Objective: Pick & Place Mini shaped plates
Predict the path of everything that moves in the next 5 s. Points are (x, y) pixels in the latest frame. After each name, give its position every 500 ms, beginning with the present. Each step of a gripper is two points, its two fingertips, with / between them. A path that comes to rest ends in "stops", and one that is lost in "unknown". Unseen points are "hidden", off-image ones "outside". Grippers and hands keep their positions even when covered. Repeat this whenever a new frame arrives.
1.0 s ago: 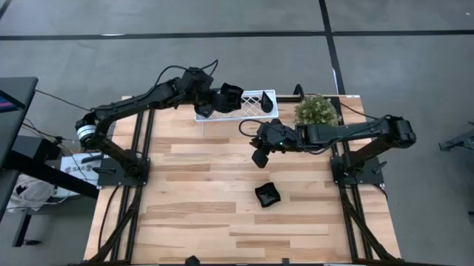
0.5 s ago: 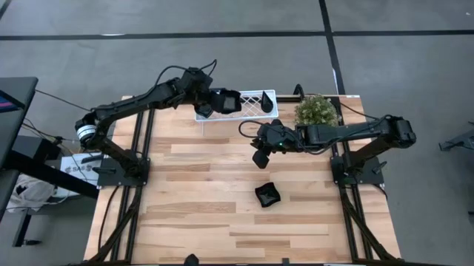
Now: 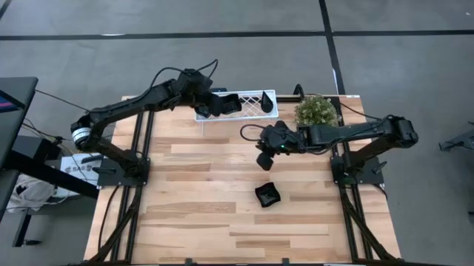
black square mini plate: (267, 194) (267, 194) (267, 194) (267, 194) (267, 194) (267, 195) (261, 198) (248, 186) (228, 152) (222, 129) (225, 115)
robot's left gripper: (218, 98)/(223, 101) (213, 135)/(216, 139) (213, 180)/(214, 183) (202, 206)/(202, 210) (202, 204)/(202, 209) (201, 206)/(201, 210) (201, 206)/(201, 210) (193, 200)/(191, 205) (176, 196)/(172, 202) (170, 172)/(168, 178) (165, 149)/(164, 153)
robot's right gripper: (253, 147)/(254, 144) (278, 156)/(279, 153) (283, 190)/(284, 187) (277, 197)/(284, 191) (271, 194)/(278, 188) (269, 197)/(274, 192) (268, 197)/(268, 196) (253, 191)/(253, 191) (229, 152)/(229, 152) (234, 111)/(234, 111) (239, 92)/(240, 92)

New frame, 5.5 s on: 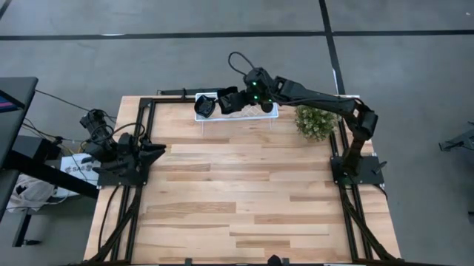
robot's left gripper: (165, 147)/(164, 151) (166, 147)/(164, 151) (166, 147)/(164, 151) (161, 160)/(157, 164) (159, 149)/(156, 155) (172, 144)/(169, 149) (185, 147)/(184, 152) (187, 151)/(185, 155) (187, 151)/(185, 155) (186, 151)/(184, 155) (171, 147)/(168, 151)
robot's right gripper: (236, 97)/(236, 97) (235, 98)/(236, 98) (232, 96)/(235, 95) (227, 110)/(230, 106) (229, 135)/(230, 130) (253, 133)/(254, 127) (278, 154)/(278, 147) (288, 164)/(287, 159) (288, 165)/(288, 160) stops

